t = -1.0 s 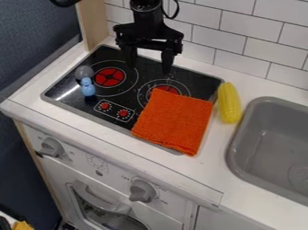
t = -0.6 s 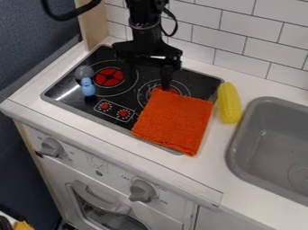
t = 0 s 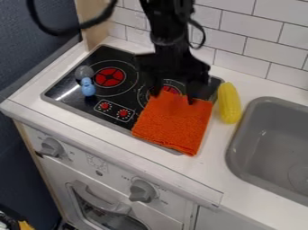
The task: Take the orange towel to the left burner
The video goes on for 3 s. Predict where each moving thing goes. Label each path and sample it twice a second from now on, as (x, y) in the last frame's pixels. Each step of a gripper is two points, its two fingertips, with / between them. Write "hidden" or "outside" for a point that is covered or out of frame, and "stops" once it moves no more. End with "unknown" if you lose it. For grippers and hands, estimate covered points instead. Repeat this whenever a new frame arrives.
orange towel: (173, 121) (173, 119) (173, 109) (175, 94) (164, 83) (150, 74) (141, 68)
black robot gripper: (154, 97)/(191, 104) (162, 113)/(195, 121) (163, 104)/(195, 111) (165, 90)/(195, 96) (154, 81)/(183, 84) (139, 73)/(167, 74) (129, 68)/(158, 67)

